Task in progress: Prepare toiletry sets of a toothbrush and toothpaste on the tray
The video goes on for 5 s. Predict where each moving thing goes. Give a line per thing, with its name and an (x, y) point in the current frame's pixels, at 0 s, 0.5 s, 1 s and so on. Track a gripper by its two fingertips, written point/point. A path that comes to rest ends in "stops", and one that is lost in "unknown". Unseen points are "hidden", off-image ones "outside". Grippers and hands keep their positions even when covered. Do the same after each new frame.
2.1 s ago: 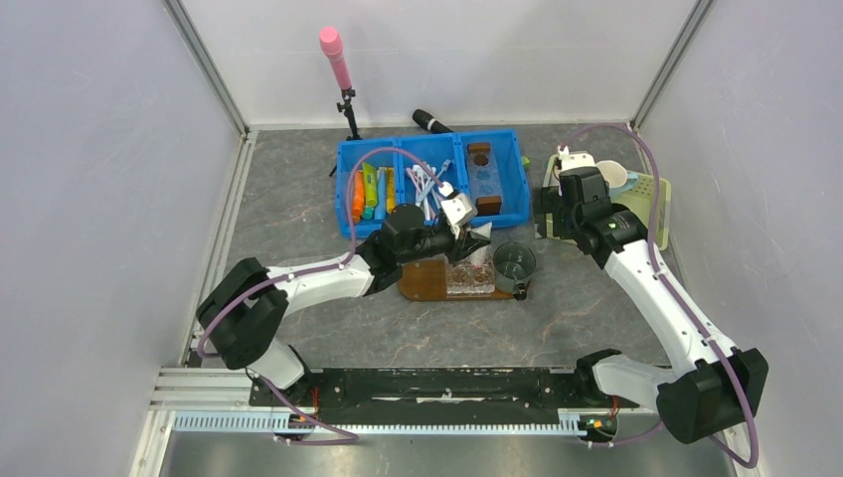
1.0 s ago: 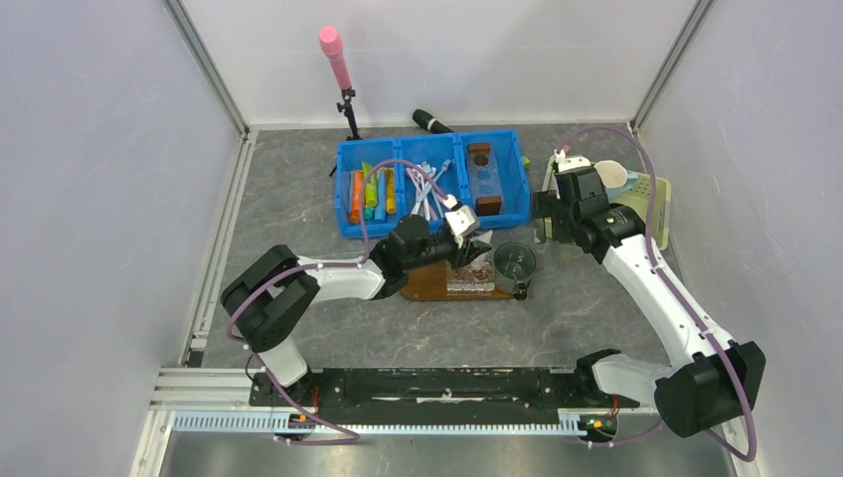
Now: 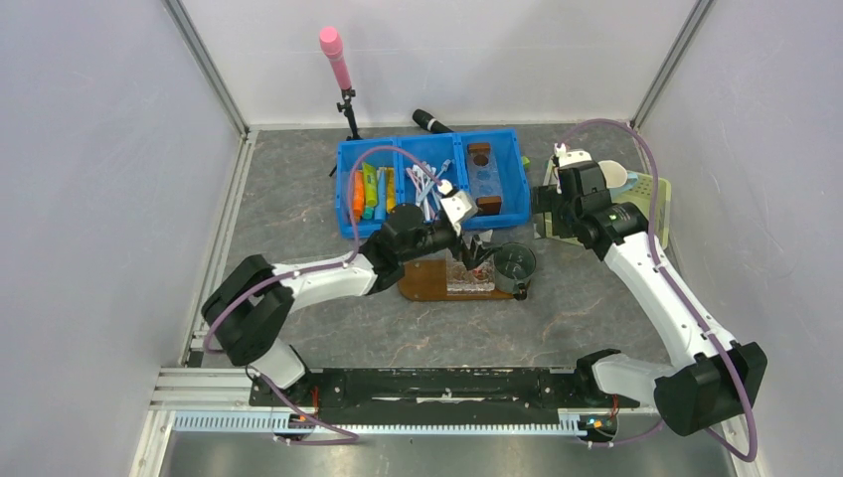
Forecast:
lime green toothpaste tube: (370, 190) hidden (370, 190) (370, 190) (370, 190) (369, 194) (372, 193) (397, 183) (420, 180) (425, 183) (443, 190)
robot's left gripper: (484, 213)/(503, 245) (425, 147)/(459, 167) (359, 154)/(380, 153) (361, 184)/(373, 182) (368, 186)/(376, 185) (369, 194)/(371, 194) (370, 196)/(372, 196) (394, 184)/(396, 184) (415, 183)/(416, 185) (418, 187)/(420, 191) (400, 183)/(418, 202)
robot's right gripper: (541, 226)/(582, 221) (541, 221)/(582, 216) (541, 216)/(582, 210) (544, 218)/(585, 212) (544, 221)/(585, 215) (545, 222)/(586, 216) (544, 221)/(585, 216) (493, 177)/(527, 167) (435, 159)/(455, 148) (434, 155)/(436, 154) (447, 161)/(447, 161)

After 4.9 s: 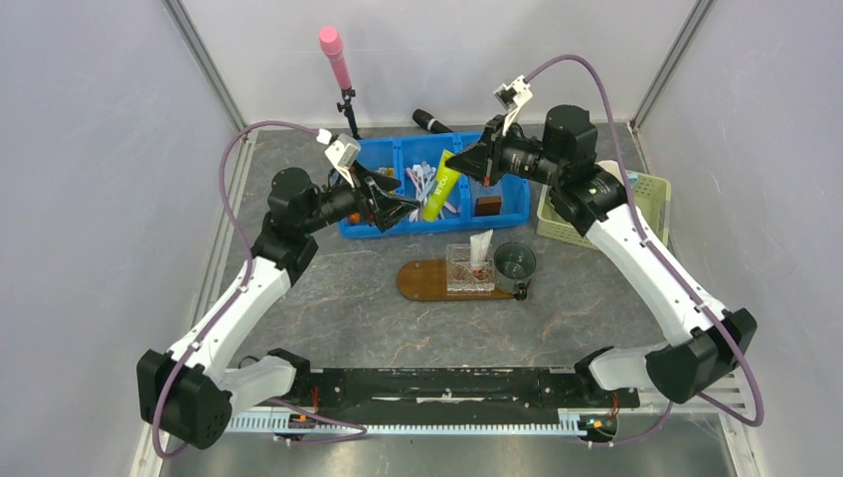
lime green toothpaste tube: (441, 186) (457, 229) (459, 242) (459, 249) stops
robot's left gripper: (401, 183)/(419, 202) (336, 208)/(371, 214) (323, 226)/(360, 229) (323, 227)/(360, 231) (326, 228)/(363, 233) (329, 229)/(364, 234) (329, 229)/(365, 234) (330, 223)/(366, 227) (338, 204)/(375, 206) (397, 173)/(426, 176) (426, 186)/(445, 193)
robot's right gripper: (447, 161)/(447, 161) (453, 208)/(453, 208) (453, 220)/(453, 220) (452, 231)/(452, 231) (454, 242)/(454, 242) (455, 243)/(456, 241) (455, 239)/(459, 232) (456, 207)/(488, 178) (488, 175)/(527, 162) (497, 182)/(536, 172) (517, 191)/(559, 181)

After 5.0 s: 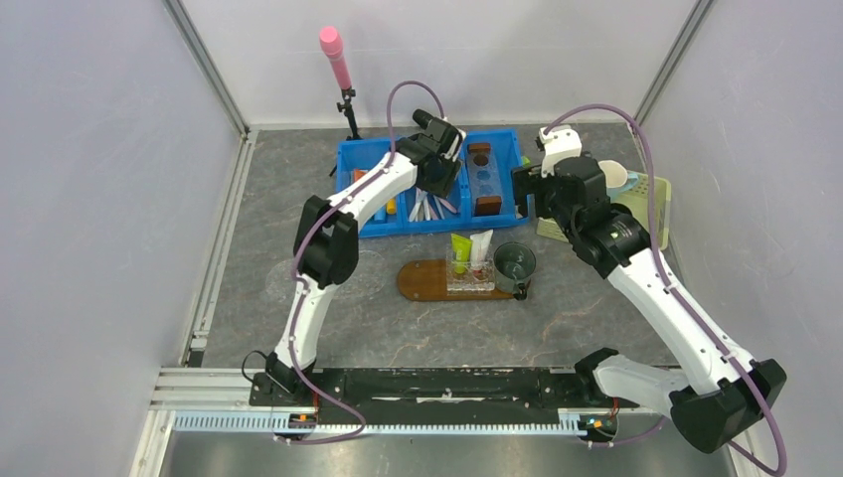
light blue toothbrush: (431, 188) (431, 188) (431, 188) (439, 171) (446, 157) (455, 154) (462, 158) (473, 180) (485, 233) (482, 258) (480, 268)
robot's left gripper: (425, 187)/(444, 195) (426, 190)/(433, 194) (429, 192)/(429, 192) (432, 171)/(432, 171) (435, 179)/(435, 179) (446, 176)/(446, 176) (451, 182)/(451, 182) (445, 188)/(456, 198) (408, 193)/(435, 212) (376, 212)/(408, 223) (369, 214)/(403, 225)
robot's right gripper: (518, 192)/(560, 182) (521, 199)/(563, 188) (521, 200)/(562, 188) (505, 186)/(545, 175) (478, 147)/(515, 140) (462, 141)/(489, 136) (466, 139)/(480, 137) (472, 150)/(472, 150) (487, 212)/(487, 212) (481, 244)/(481, 244) (479, 258)/(479, 258)

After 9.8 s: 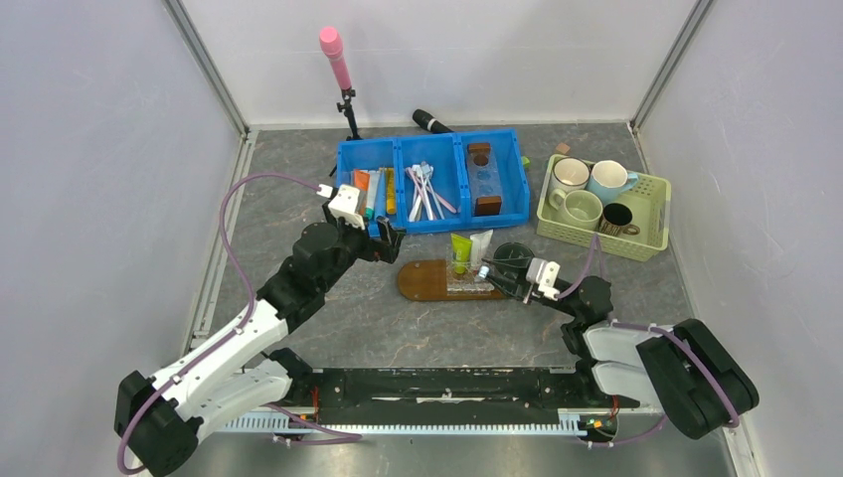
light blue toothbrush: (481, 277) (478, 277) (478, 280) (497, 257) (498, 252) stops
robot's left gripper: (369, 218)/(404, 228) (371, 219)/(405, 229) (372, 219)/(406, 229) (372, 219)/(406, 230) (369, 221)/(404, 232) (367, 226)/(401, 237) (361, 228)/(396, 238) (359, 234)/(394, 245) stops
robot's right gripper: (476, 271)/(480, 260) (475, 273)/(481, 257) (479, 283)/(486, 263) (488, 272)/(503, 249) (505, 249)/(537, 235) (513, 210)/(551, 207) (503, 215)/(537, 219) (498, 229)/(517, 233) (494, 245)/(511, 250) (496, 242)/(503, 245) (503, 240)/(505, 240)

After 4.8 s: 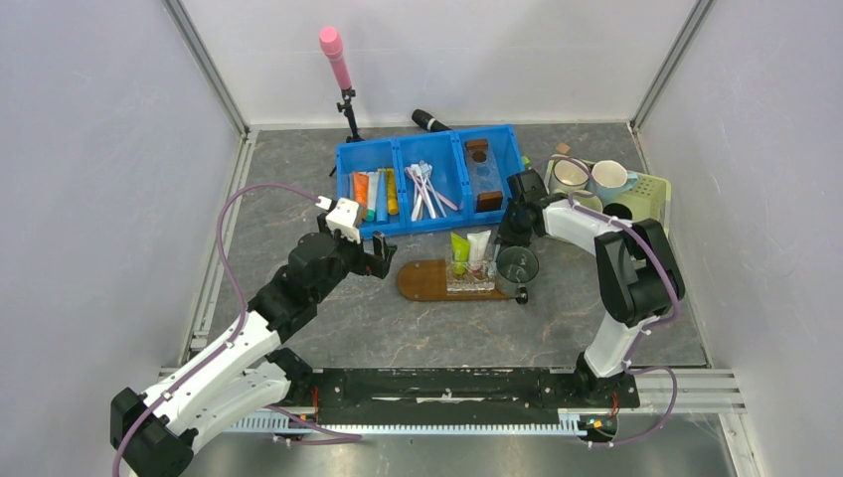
light blue toothbrush: (495, 250) (499, 248) (506, 238) (507, 231) (514, 220) (527, 220) (538, 238) (524, 269) (516, 273) (510, 273) (506, 277)
robot's left gripper: (359, 233)/(394, 245) (359, 232)/(394, 245) (359, 232)/(394, 245) (359, 232)/(394, 245) (359, 232)/(394, 244) (359, 233)/(394, 244) (366, 222)/(401, 234) (367, 211)/(403, 222) stops
robot's right gripper: (499, 241)/(501, 242) (505, 237)/(506, 238) (506, 230)/(507, 231) (504, 228)/(505, 229) (508, 213)/(510, 214) (525, 208)/(527, 209) (527, 231)/(529, 230) (512, 267)/(514, 267) (505, 270)/(507, 269) (497, 270)/(498, 269) (499, 274)/(500, 273)

